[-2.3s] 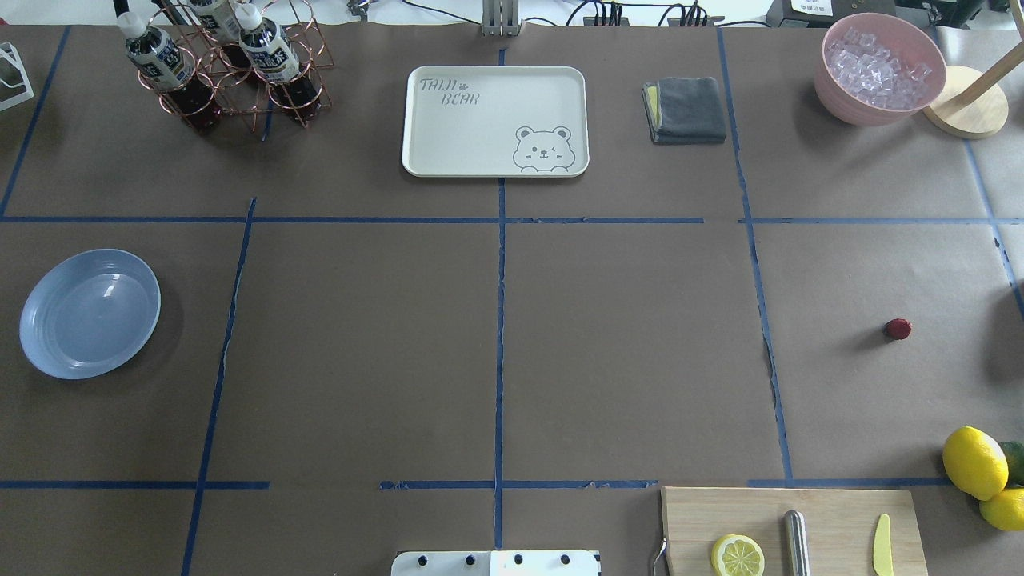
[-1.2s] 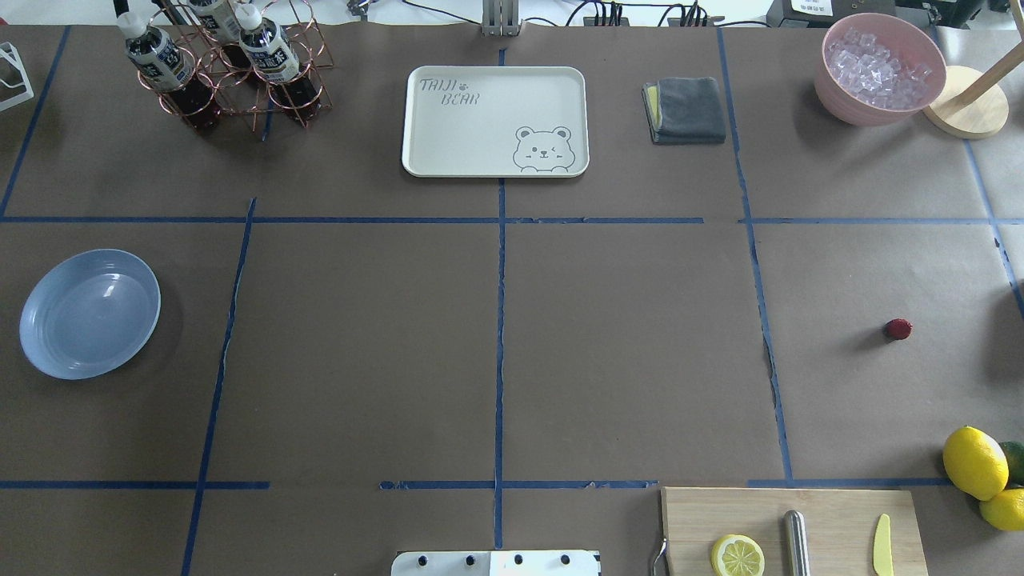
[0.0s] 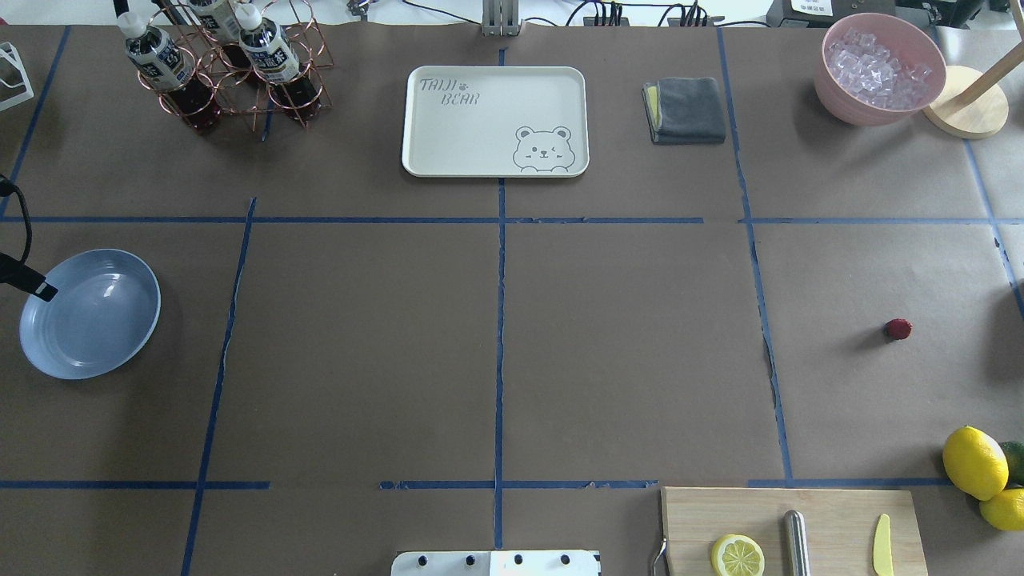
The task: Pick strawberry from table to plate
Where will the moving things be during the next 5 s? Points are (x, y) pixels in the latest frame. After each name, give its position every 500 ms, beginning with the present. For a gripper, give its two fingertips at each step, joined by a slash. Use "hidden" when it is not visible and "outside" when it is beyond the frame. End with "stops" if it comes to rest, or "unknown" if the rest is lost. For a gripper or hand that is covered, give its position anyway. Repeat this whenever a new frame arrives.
blue plate: (90, 314) (94, 316) (115, 314) (235, 295) (417, 311) (498, 332) (507, 339) stops
red strawberry: (898, 330) (898, 330) (898, 330) (898, 330) (898, 330) (898, 330) (898, 330) (898, 330) (898, 330) (898, 330) (846, 315)
robot's left gripper: (16, 280)/(54, 297) (33, 295)/(61, 308) (66, 293)/(68, 294) (158, 264)/(160, 264) (352, 309)/(354, 309) (431, 334)/(433, 334) (440, 342)/(444, 342) (420, 336)/(462, 334) stops
robot's right gripper: outside outside outside outside outside (1021, 274)/outside (980, 283)/outside (901, 285)/(958, 277) (881, 310)/(937, 310) (873, 321)/(918, 324) (877, 331)/(895, 332)

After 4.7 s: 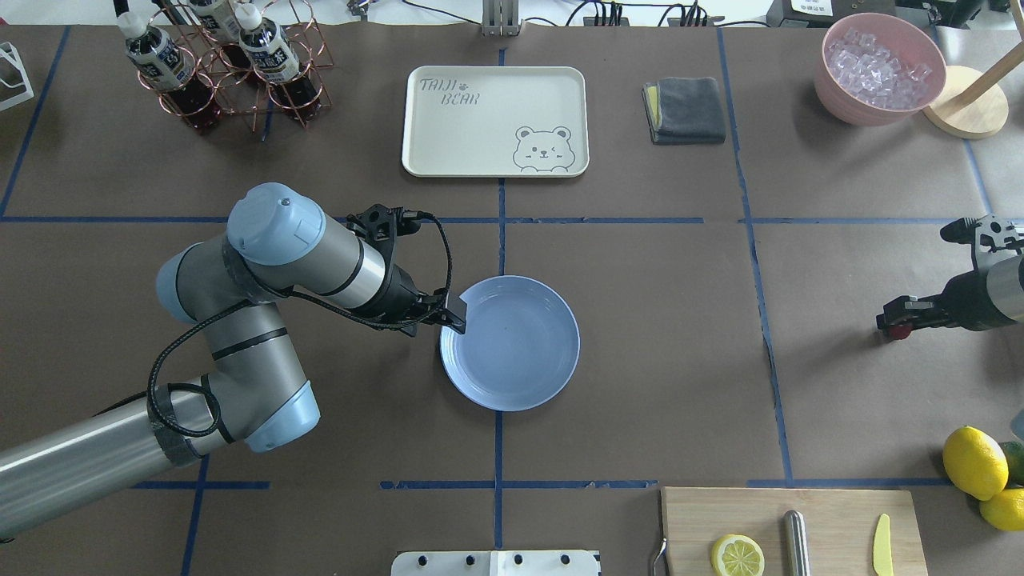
red strawberry: (898, 330) (821, 308) (689, 301) (523, 310) (511, 339) stops
robot's left gripper: (419, 332)/(464, 329) (419, 330)/(464, 328) (392, 313)/(437, 311) (358, 299)/(404, 295) (351, 298)/(402, 293) (351, 300)/(403, 296) (334, 292)/(385, 288) (220, 256)/(270, 265) (55, 195)/(104, 222) outside outside
robot's right gripper: (878, 326)/(908, 327) (850, 320)/(868, 324) (649, 282)/(667, 292) (513, 305)/(532, 316) (503, 334)/(522, 343) (497, 338)/(528, 353) (541, 303)/(600, 332) (802, 248)/(869, 257) outside outside outside

